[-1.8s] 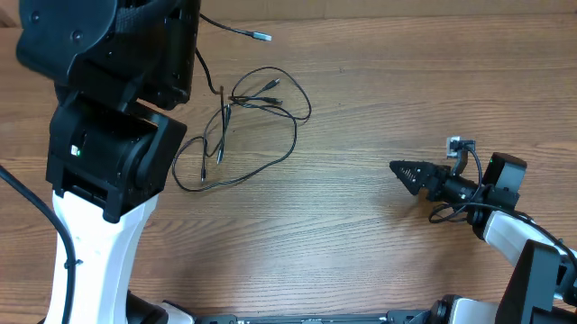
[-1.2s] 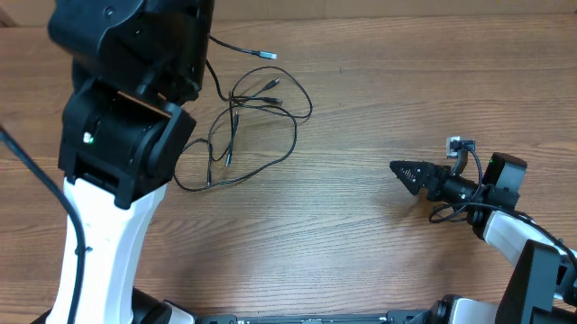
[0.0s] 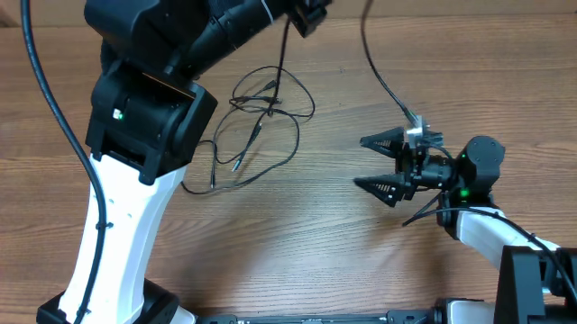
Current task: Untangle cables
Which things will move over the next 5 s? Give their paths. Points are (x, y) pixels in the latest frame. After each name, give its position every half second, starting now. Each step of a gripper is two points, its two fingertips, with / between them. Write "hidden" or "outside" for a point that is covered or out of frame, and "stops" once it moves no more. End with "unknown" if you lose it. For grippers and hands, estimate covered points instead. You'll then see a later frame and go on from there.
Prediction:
black cable with silver plug: (298, 72) (323, 77) (348, 82) (362, 85) (373, 88) (378, 82) (274, 79) (279, 126) (286, 143) (292, 161) (303, 170)
thin black cable: (255, 129) (269, 139) (283, 149) (288, 152) (291, 152) stops
robot's left gripper: outside outside outside outside outside outside outside outside (309, 78)/(309, 79) (322, 108)/(322, 108) (355, 94)/(355, 95)
robot's right gripper: (355, 179)/(359, 142) (334, 193)/(334, 152) (318, 209)/(313, 166) (295, 198)/(300, 156) (321, 163)/(353, 150) (313, 162)/(341, 144) (312, 164)/(338, 145) (315, 140)/(343, 110) (324, 129)/(354, 92) (326, 130)/(357, 90) (323, 142)/(348, 98)

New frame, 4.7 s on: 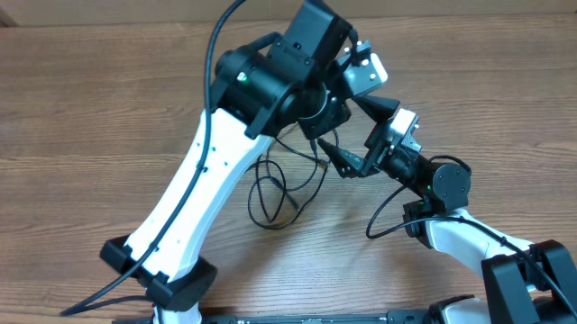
black cable with silver plug: (294, 167) (308, 171) (320, 173) (319, 170) (317, 169) (317, 170) (317, 170) (317, 171) (316, 172) (316, 169) (322, 159)
robot's left gripper: (336, 103)/(336, 103) (363, 97)/(363, 97) (351, 97)/(351, 97) (290, 78)/(295, 82) (257, 57)/(302, 82) stops
robot's right gripper: (323, 137)/(351, 94) (320, 146)/(343, 102) (317, 147)/(339, 111) (374, 118)/(394, 109) (382, 155)/(397, 169) (381, 174)/(399, 194) (375, 186)/(390, 209) (367, 185)/(378, 209) (352, 194)/(359, 204) (356, 196)/(356, 196) (357, 144)/(357, 144)

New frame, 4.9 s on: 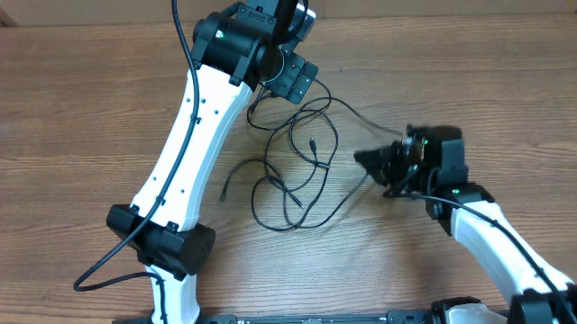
black cable with silver plug: (318, 163) (338, 145) (404, 101) (422, 88) (438, 79) (394, 97) (408, 77) (446, 86) (498, 117) (505, 114) (505, 114)
robot's right gripper: (357, 157)/(357, 157) (363, 97)/(363, 97) (401, 18)/(401, 18) outside outside outside outside (538, 17)/(538, 17) outside outside (523, 104)/(557, 128)

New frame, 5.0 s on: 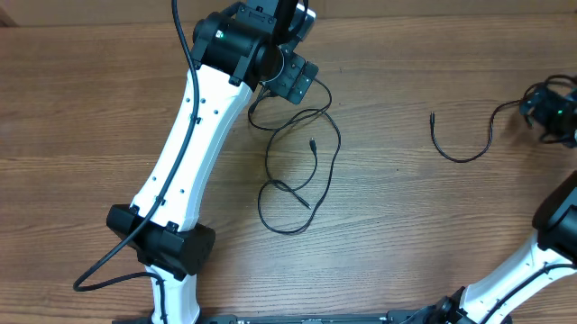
black cable with silver plug: (505, 114) (505, 114) (505, 114) (505, 114) (505, 114) (505, 113) (505, 107) (506, 102) (507, 93) (507, 88) (507, 86)
robot's right gripper: (523, 104)/(557, 128) (498, 111)/(540, 126) (477, 127)/(521, 133) (464, 151)/(506, 157) (443, 177)/(482, 181) (446, 168)/(486, 174) (449, 157)/(489, 162) (449, 130)/(488, 133) (446, 112)/(484, 114) (445, 102)/(483, 103) (445, 96)/(483, 97)

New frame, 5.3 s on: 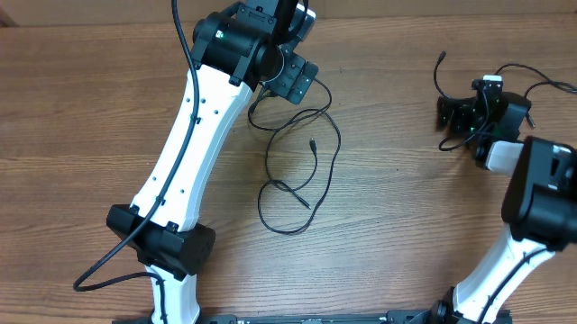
robot's right gripper: (443, 101)/(480, 102) (460, 103)/(505, 102) (485, 128)/(533, 131) (493, 155)/(538, 163) (484, 136)/(526, 143) (485, 120)/(524, 127) (488, 110)/(529, 115) (488, 109)/(527, 116) (458, 108)/(495, 112) (371, 117)/(404, 114) (321, 138)/(353, 126)

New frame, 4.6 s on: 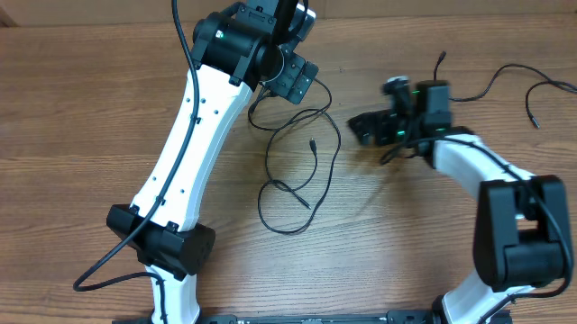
robot's right gripper: (352, 124)/(384, 118) (320, 138)/(353, 126) (321, 126)/(355, 113) (324, 136)/(349, 113) (317, 129)/(333, 102) (315, 127)/(328, 102) (316, 126)/(325, 106) (312, 122)/(321, 101) (311, 122)/(319, 103) (312, 118)/(316, 109) (314, 115)/(314, 115)

